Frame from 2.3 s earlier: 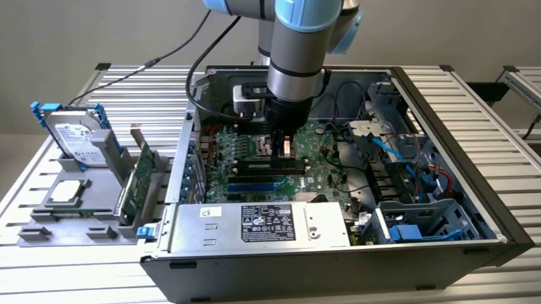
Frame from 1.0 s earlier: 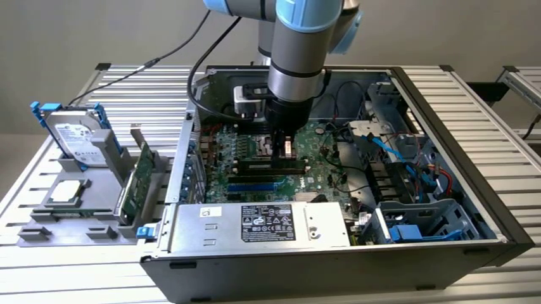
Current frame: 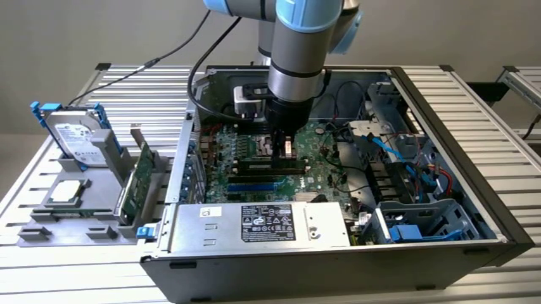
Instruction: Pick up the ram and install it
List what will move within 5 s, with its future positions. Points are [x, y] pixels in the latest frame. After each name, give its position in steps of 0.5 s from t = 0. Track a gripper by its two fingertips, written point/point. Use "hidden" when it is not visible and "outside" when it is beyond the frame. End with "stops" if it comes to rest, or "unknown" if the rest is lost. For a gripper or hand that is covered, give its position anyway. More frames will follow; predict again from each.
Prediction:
gripper: [276, 165]/[276, 166] [276, 165]/[276, 166] [276, 165]/[276, 167] [275, 162]/[277, 170] [275, 158]/[278, 172] [275, 152]/[278, 168] [275, 149]/[278, 165] [276, 153]/[278, 161] stops

